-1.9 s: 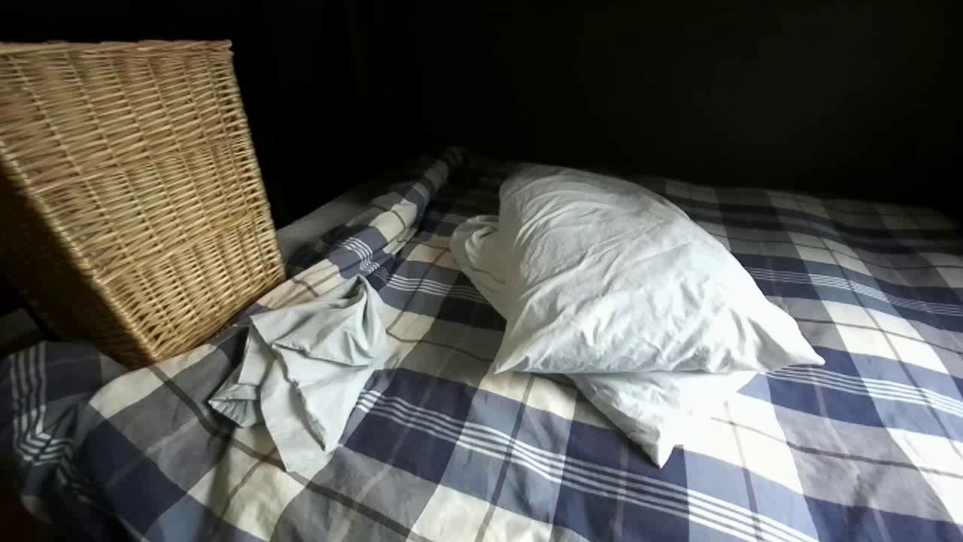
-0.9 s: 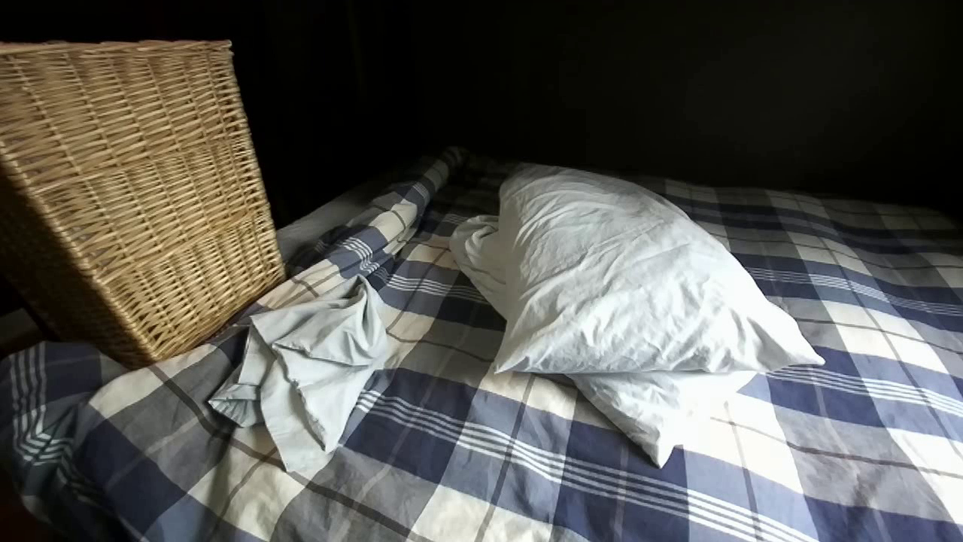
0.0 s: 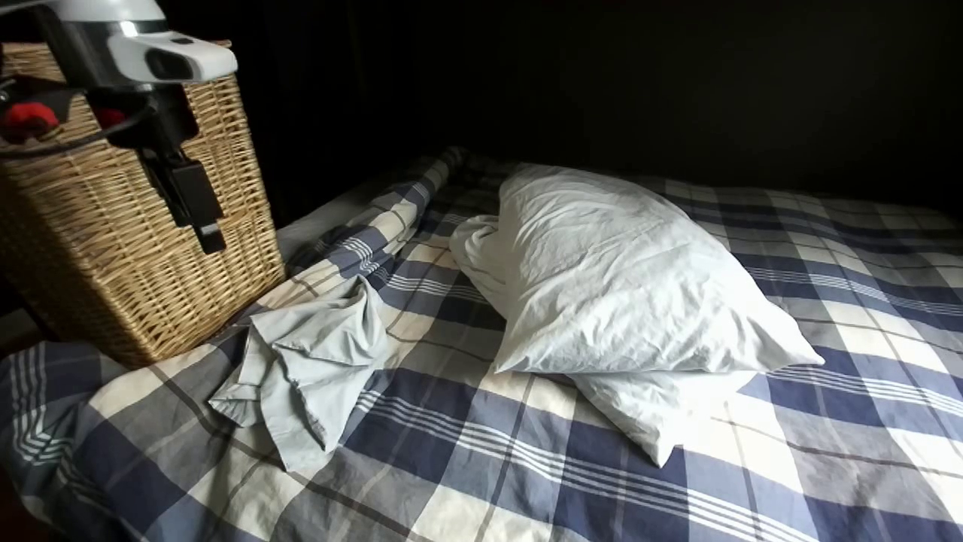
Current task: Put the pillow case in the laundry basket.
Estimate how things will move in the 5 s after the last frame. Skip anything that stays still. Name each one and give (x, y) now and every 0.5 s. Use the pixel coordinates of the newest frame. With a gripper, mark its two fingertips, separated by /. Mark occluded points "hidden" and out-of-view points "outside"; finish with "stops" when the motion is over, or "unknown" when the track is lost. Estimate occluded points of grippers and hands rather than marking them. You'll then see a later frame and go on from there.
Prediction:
gripper: (216, 249)/(189, 224) (265, 294)/(252, 264) (287, 305)/(275, 279) (288, 304)/(276, 279) (286, 300)/(273, 275) (286, 301)/(279, 278) (321, 307)/(316, 287) (343, 319)/(337, 299) (351, 343)/(347, 326) (354, 345)/(353, 338) (352, 335)/(352, 332)

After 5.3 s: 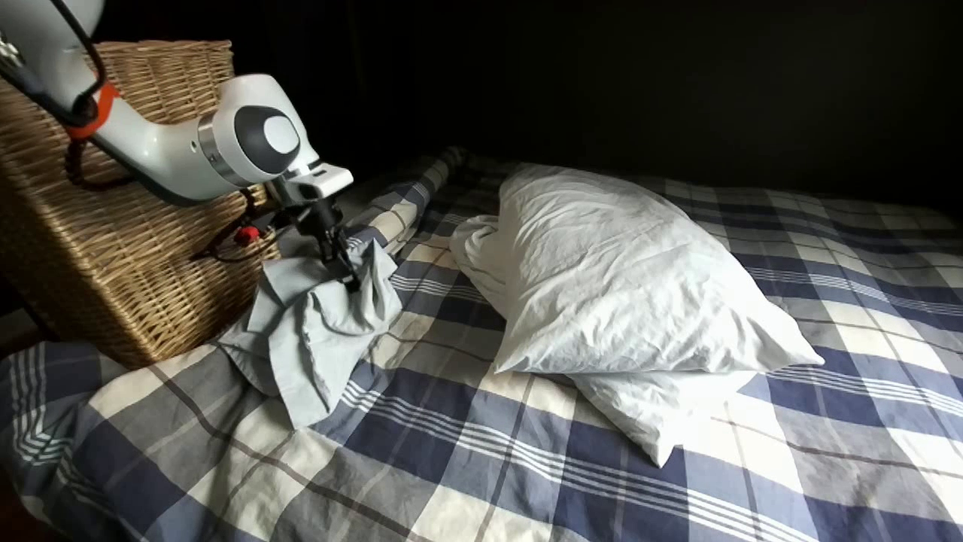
light grey pillow case: (313, 328) (304, 232) (286, 152) (245, 108) (210, 94) (182, 53) (146, 3) hidden (30, 12) hidden hidden
gripper: (355, 288)/(355, 285) (323, 189)/(323, 183) (319, 104)/(317, 96) (244, 51)/(237, 44) (215, 33)/(207, 26) outside outside outside outside outside outside

